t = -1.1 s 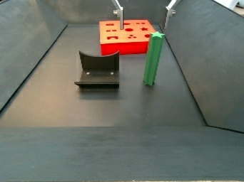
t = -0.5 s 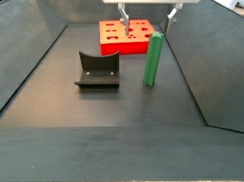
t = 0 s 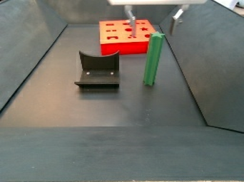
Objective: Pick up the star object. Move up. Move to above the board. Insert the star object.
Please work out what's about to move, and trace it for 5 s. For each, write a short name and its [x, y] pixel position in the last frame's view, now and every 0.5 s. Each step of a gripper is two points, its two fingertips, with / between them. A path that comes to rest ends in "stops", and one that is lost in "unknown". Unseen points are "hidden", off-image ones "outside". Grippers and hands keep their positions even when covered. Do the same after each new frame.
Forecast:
green star peg: [153, 59] [153, 59] [157, 58] [156, 55] [155, 52] [155, 37] [148, 18] [143, 8] [138, 2] hidden hidden
gripper: [135, 35]/[168, 35] [143, 51]/[174, 51] [152, 49]/[166, 48] [149, 47]/[164, 47] [149, 45]/[163, 45] [152, 25]/[168, 25] outside outside outside outside outside

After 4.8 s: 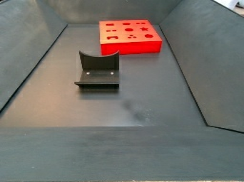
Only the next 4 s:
green star peg: hidden [148, 4] [147, 7] [146, 8] [146, 10] [144, 11] [144, 14] [146, 18] [146, 20]
gripper: outside outside outside outside outside outside [140, 3]/[150, 2] [144, 11]/[153, 11] [143, 13]/[152, 13]

